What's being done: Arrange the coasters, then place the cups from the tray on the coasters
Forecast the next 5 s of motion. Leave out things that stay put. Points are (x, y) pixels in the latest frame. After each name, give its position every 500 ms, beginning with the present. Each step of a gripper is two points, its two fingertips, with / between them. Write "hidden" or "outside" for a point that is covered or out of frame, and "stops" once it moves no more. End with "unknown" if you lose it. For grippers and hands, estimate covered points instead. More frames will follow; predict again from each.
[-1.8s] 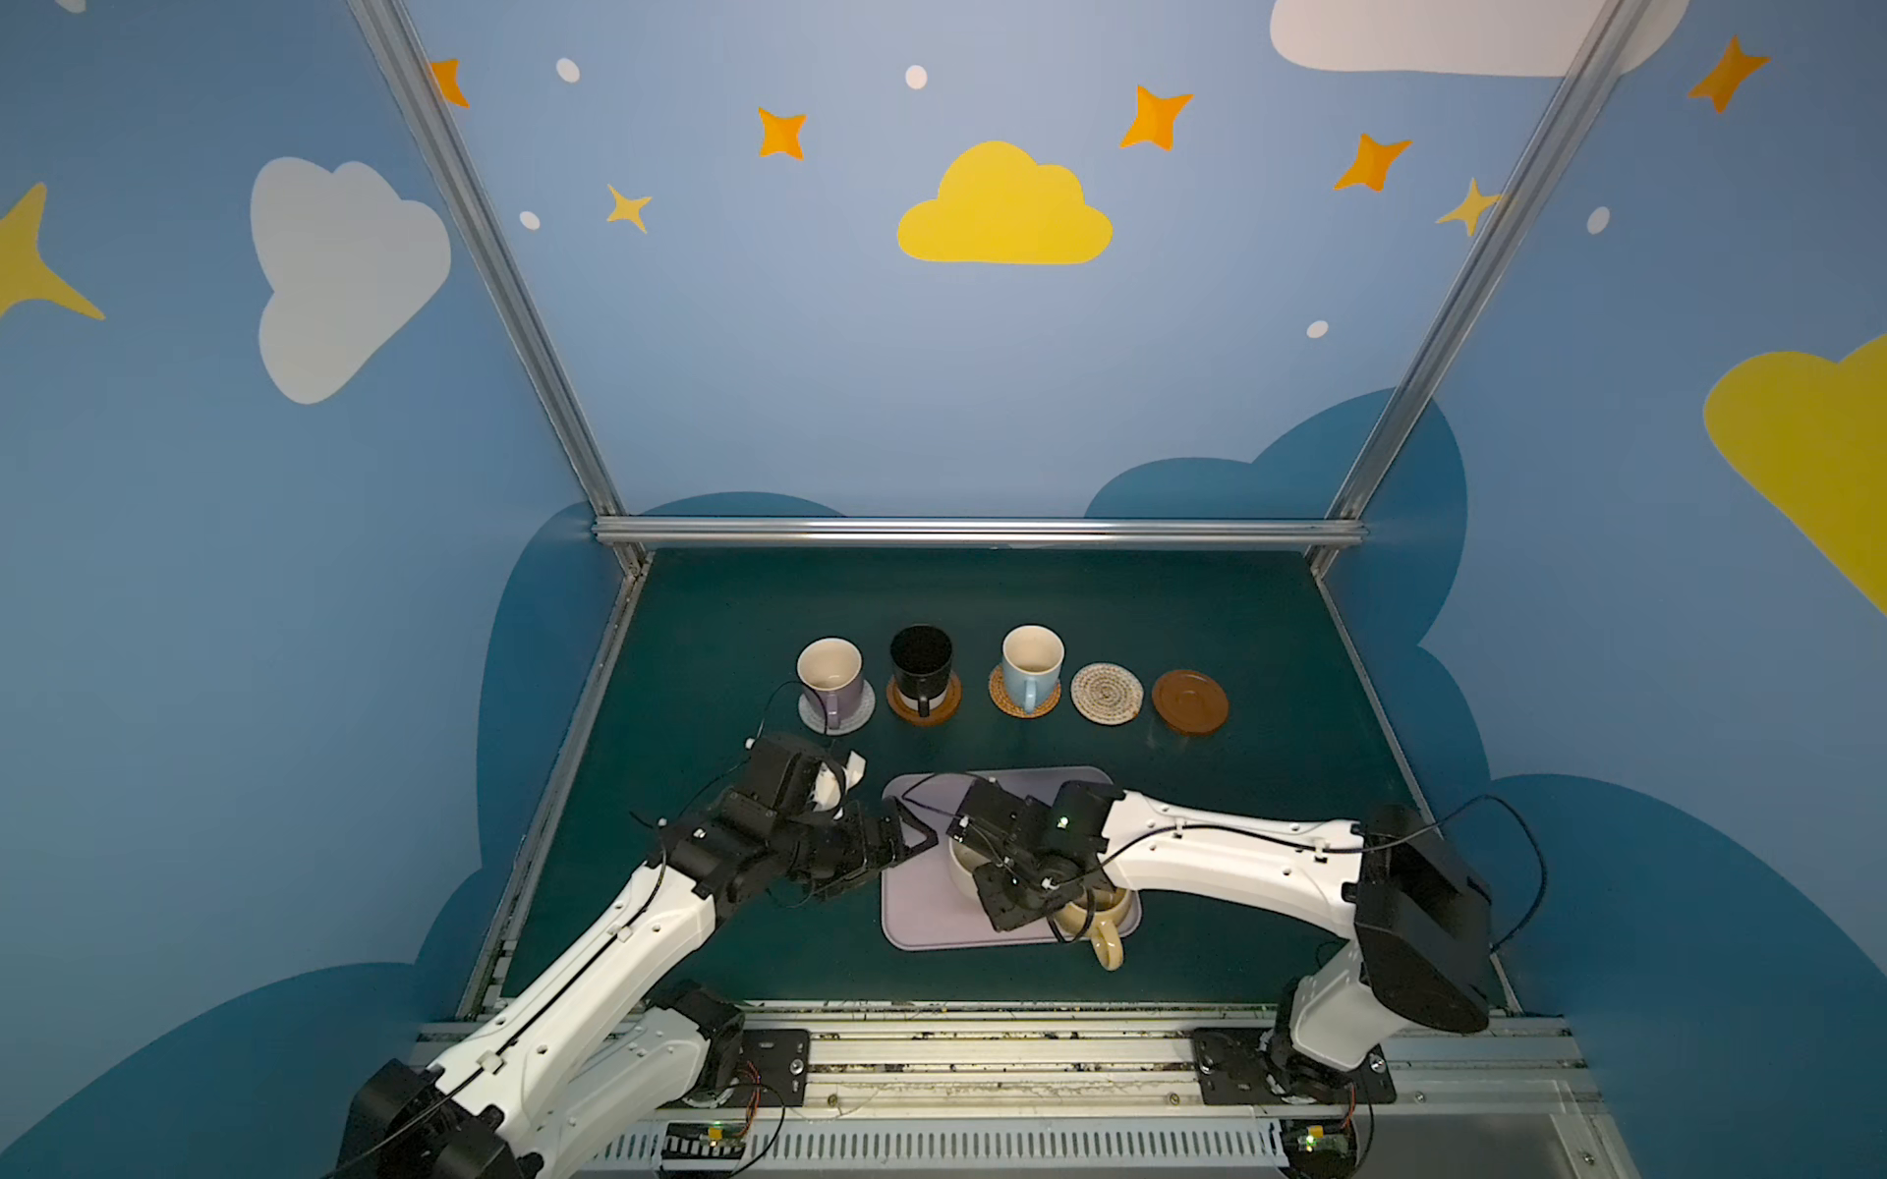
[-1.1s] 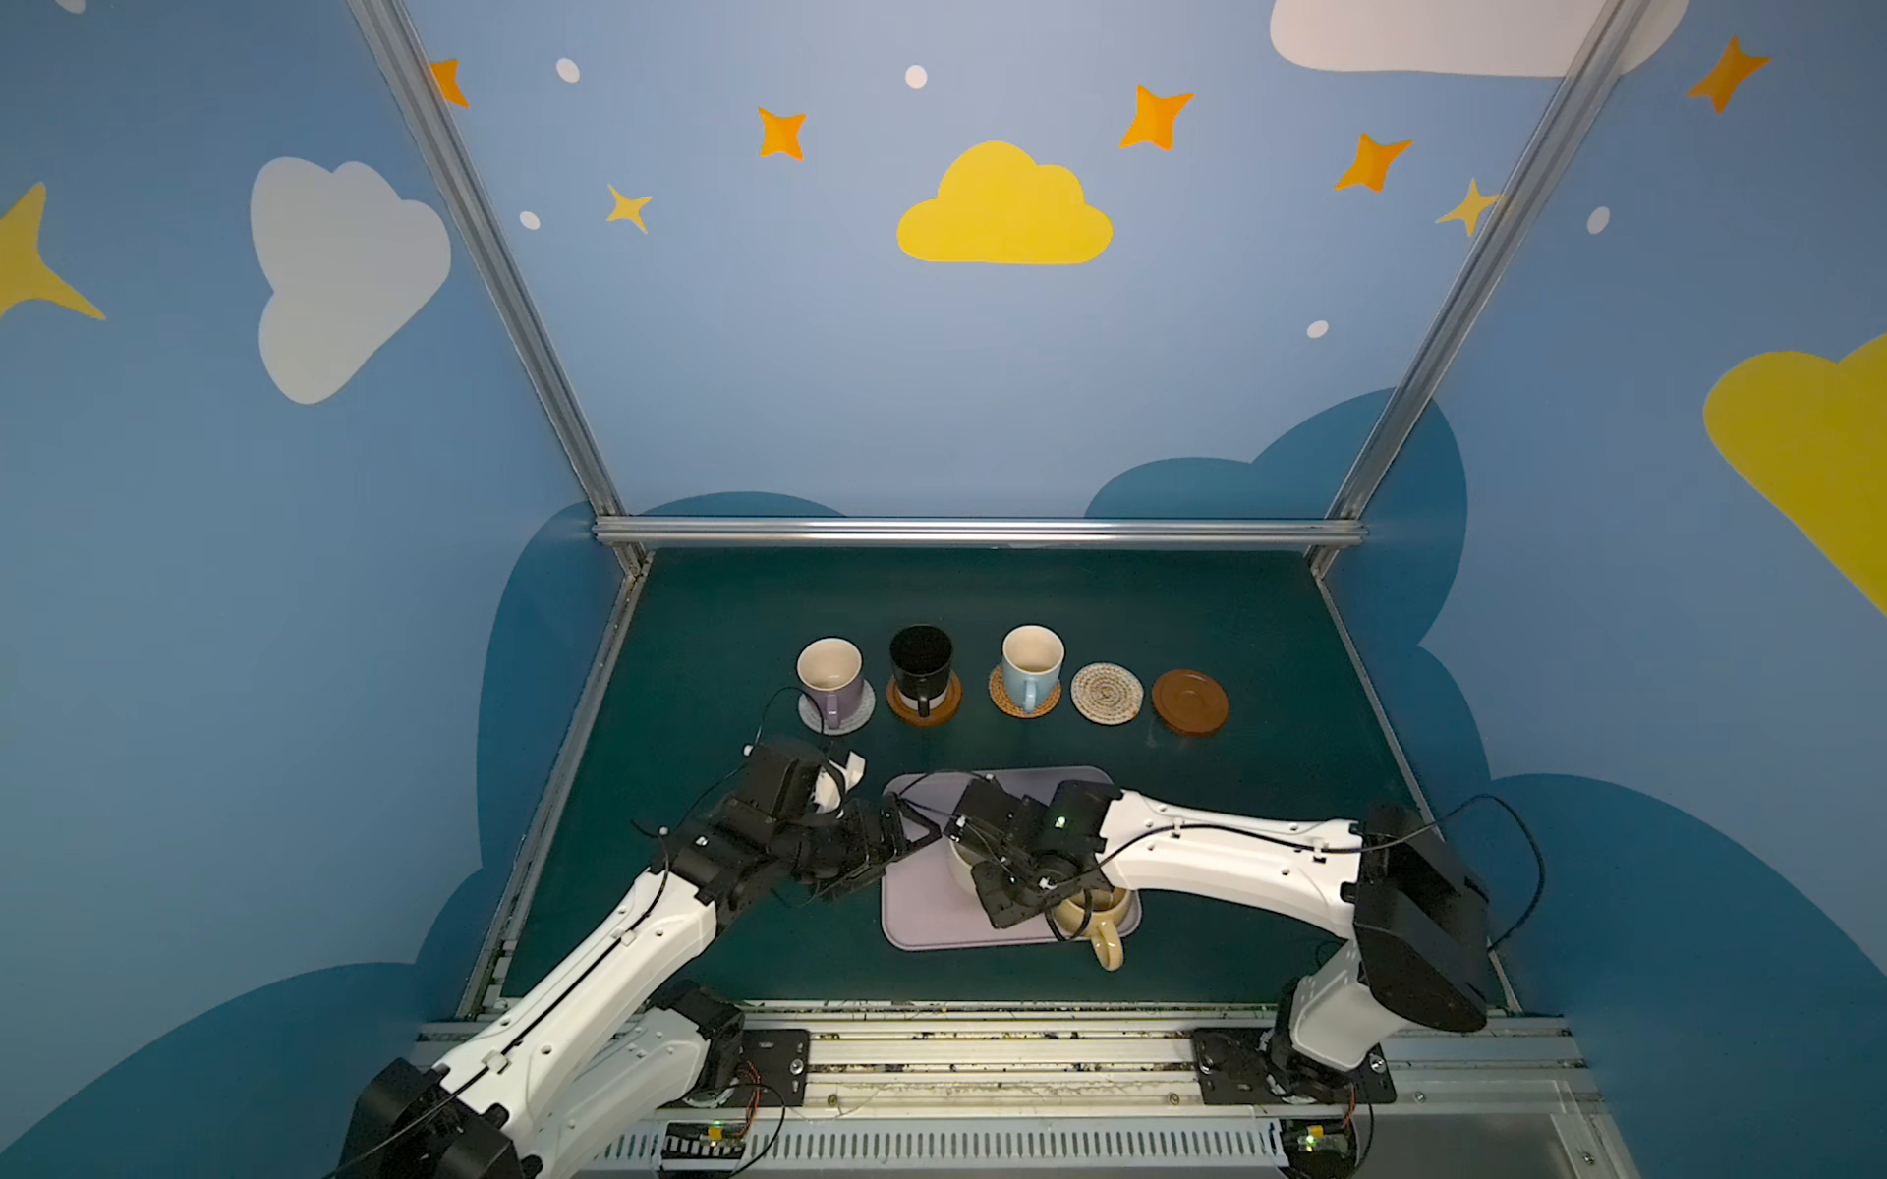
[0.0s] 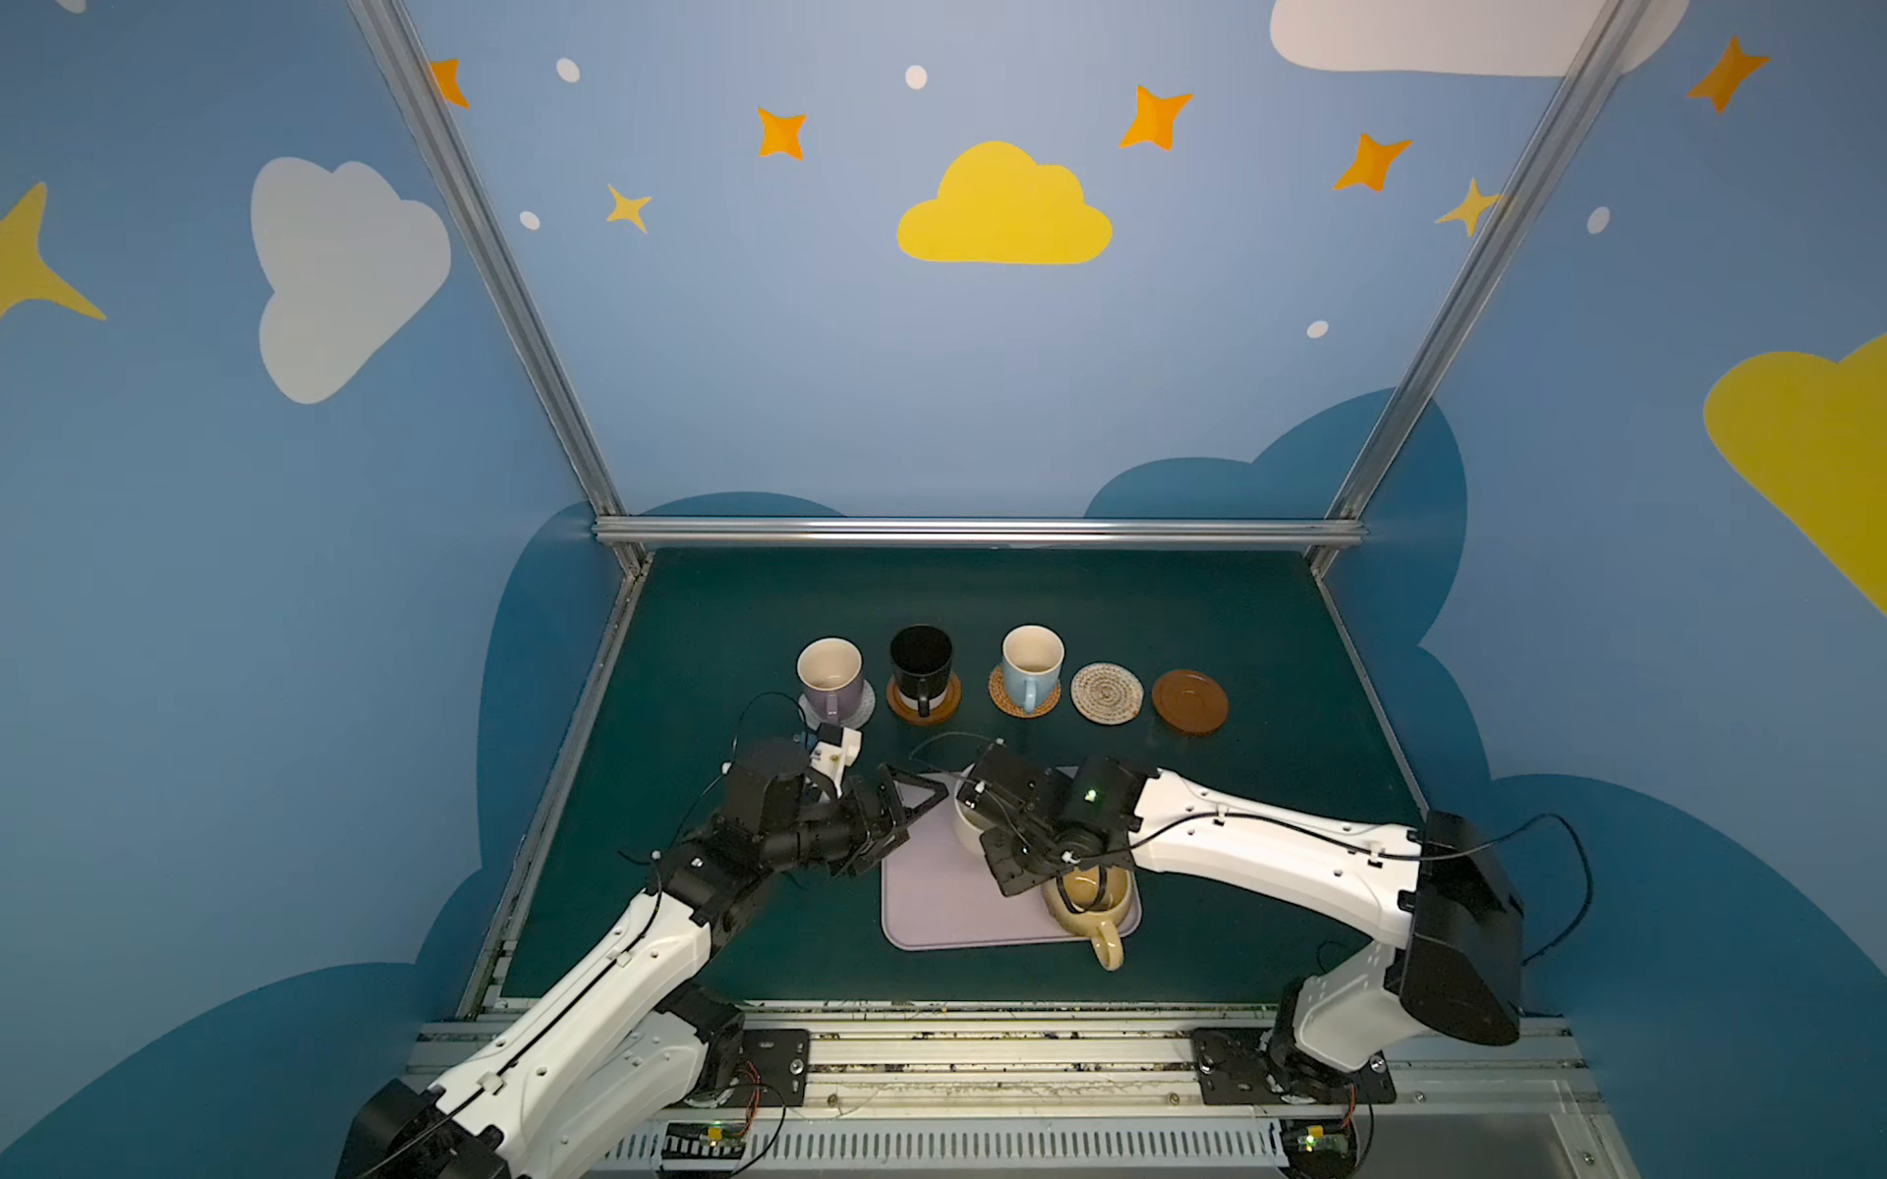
white mug: (988, 819) (1005, 772) (1041, 734) (1085, 711) (1119, 696) (1137, 686) (1132, 667) stops
left gripper: (947, 790)/(905, 840) (955, 737)/(926, 781) (982, 710)/(952, 746) (1026, 698)/(1003, 727) (1056, 693)/(1034, 717) (1079, 692)/(1058, 710) (1089, 674)/(1066, 696) stops
right gripper: (982, 840)/(1000, 852) (1002, 796)/(1020, 805) (1041, 758)/(1058, 763) (1087, 736)/(1105, 740) (1118, 721)/(1136, 724) (1131, 706)/(1149, 709) (1123, 687)/(1141, 690) (1112, 679)/(1129, 681) stops

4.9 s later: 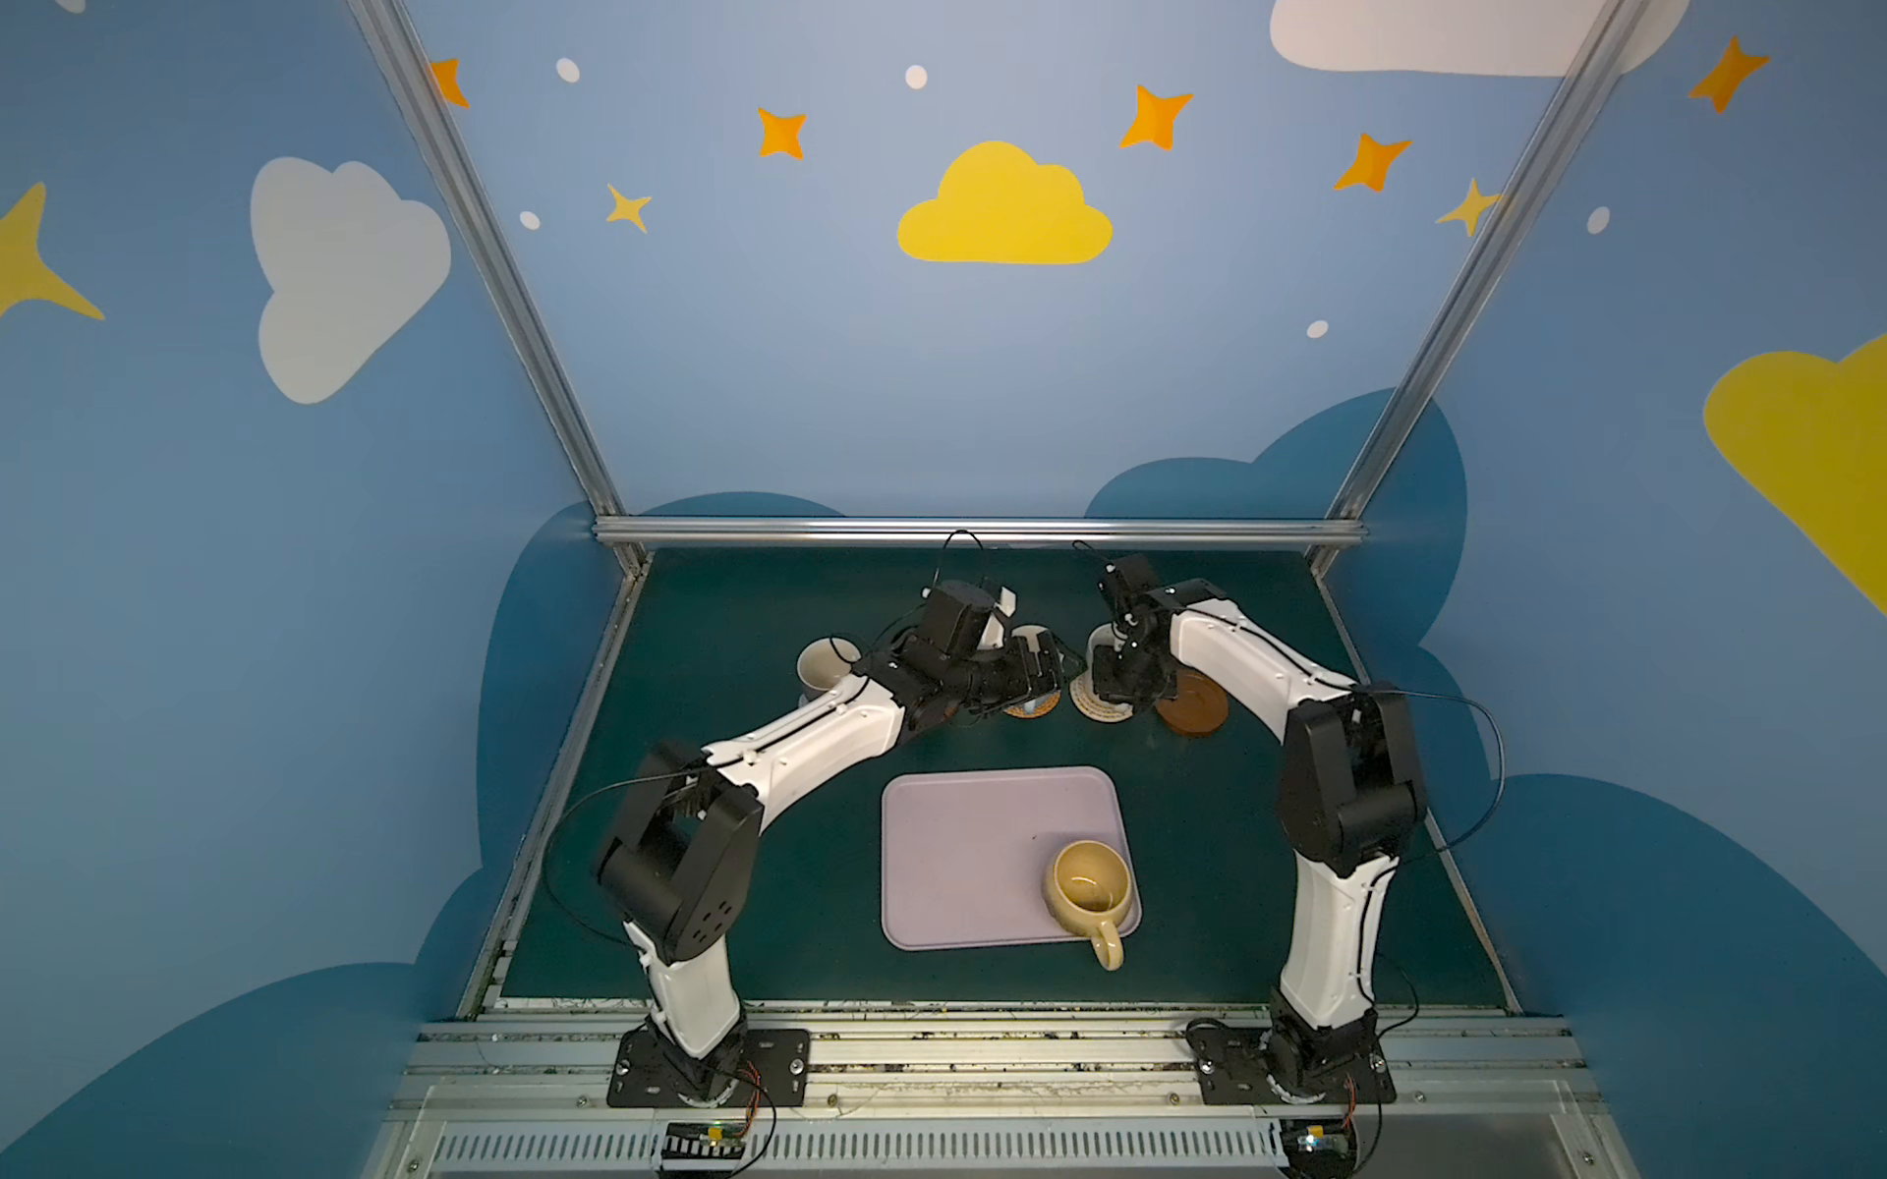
left gripper: (1085, 666)/(1061, 690) (1081, 666)/(1057, 692) (1074, 670)/(1052, 694) (1061, 684)/(1041, 712) (1047, 737)/(1021, 756) (1039, 776)/(1001, 791) (1035, 793)/(985, 814) (1028, 809)/(972, 834) stops
right gripper: (1106, 684)/(1126, 687) (1101, 688)/(1131, 691) (1098, 686)/(1134, 689) (1120, 719)/(1151, 717) (1109, 792)/(1135, 778) (1091, 864)/(1119, 844) (1091, 928)/(1121, 911) stops

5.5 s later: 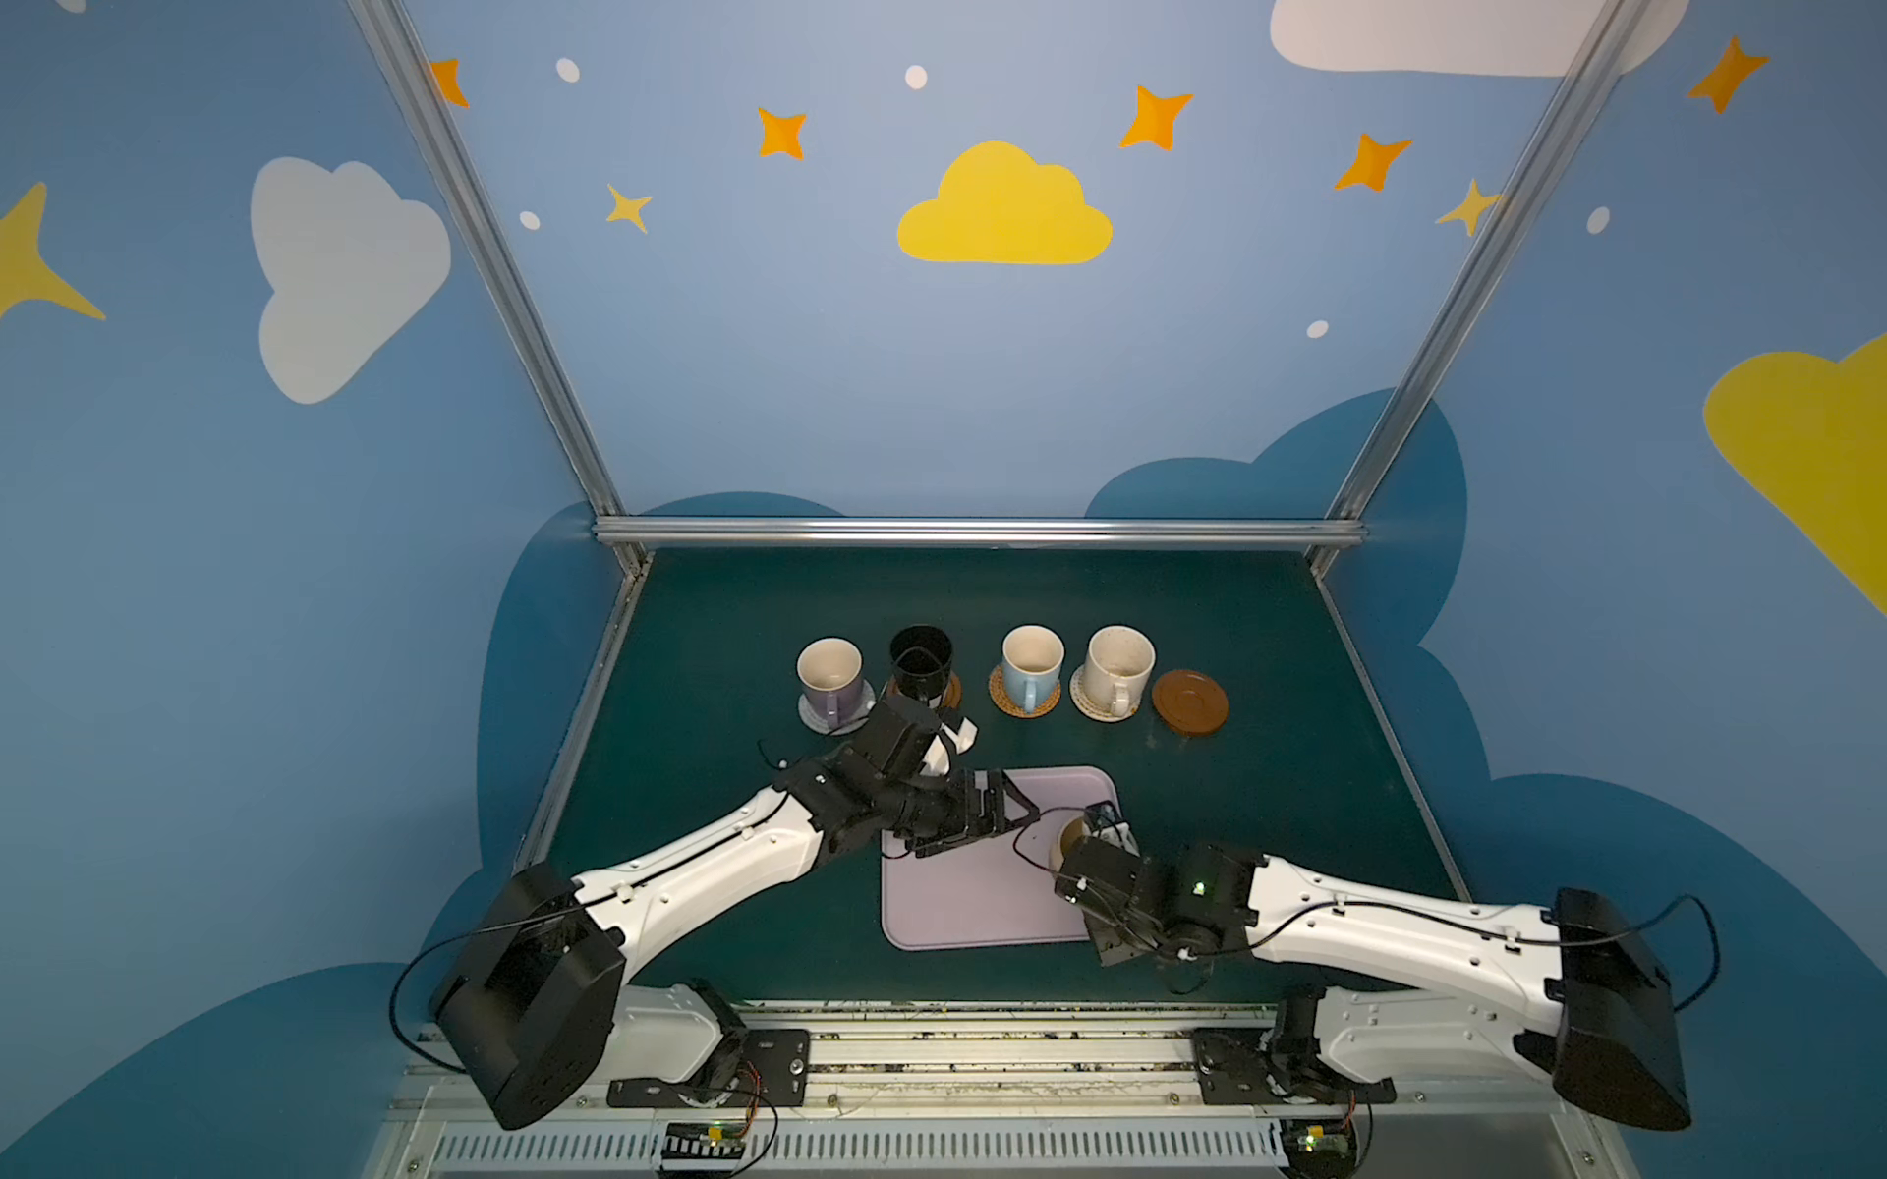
tan mug: (1094, 864) (1110, 821) (1126, 778) (1165, 730) (1204, 686) (1220, 669) (1216, 669) (1213, 669) (1203, 675) stops
left gripper: (1041, 814)/(991, 834) (1066, 791)/(1027, 814) (1092, 768)/(1063, 794) (1128, 746)/(1106, 769) (1162, 723)/(1146, 745) (1177, 701)/(1165, 727) stops
right gripper: (1094, 902)/(1112, 899) (1110, 858)/(1128, 855) (1126, 814)/(1144, 811) (1168, 763)/(1185, 760) (1209, 717)/(1226, 714) (1219, 698)/(1237, 696) (1213, 697)/(1231, 696) (1207, 696)/(1225, 696) stops

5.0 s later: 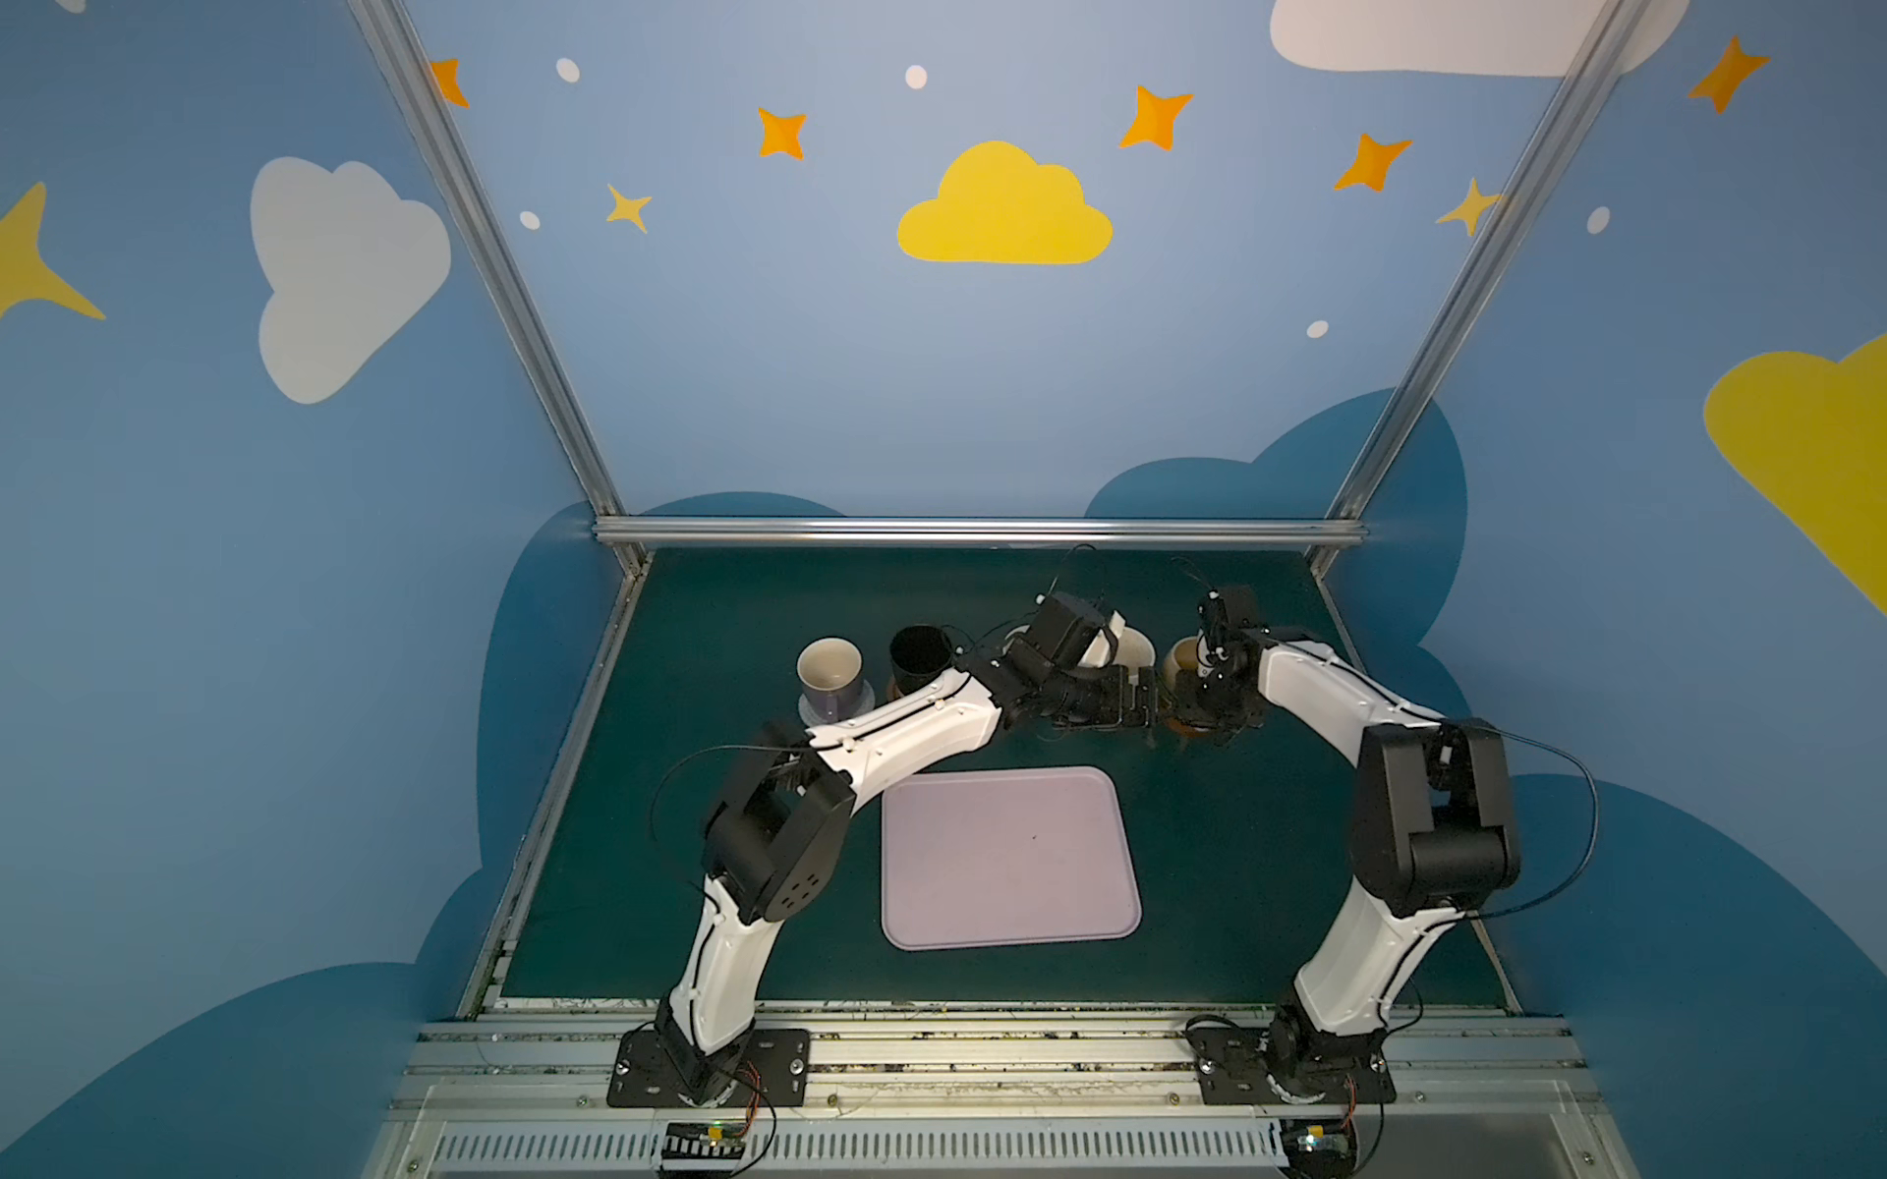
left gripper: (1174, 702)/(1162, 728) (1174, 703)/(1162, 728) (1174, 704)/(1162, 728) (1174, 704)/(1161, 729) (1174, 704)/(1160, 730) (1174, 704)/(1159, 731) (1168, 704)/(1153, 731) (1165, 704)/(1150, 731) (1088, 675)/(1073, 704) (908, 740)/(902, 781) (855, 746)/(843, 784)
right gripper: (1200, 707)/(1218, 707) (1201, 710)/(1219, 710) (1202, 712)/(1220, 712) (1203, 713)/(1221, 713) (1203, 713)/(1221, 713) (1203, 713)/(1221, 713) (1200, 713)/(1224, 713) (1197, 716)/(1227, 716) (1188, 707)/(1227, 710) (1185, 766)/(1224, 758) (1191, 760)/(1230, 755)

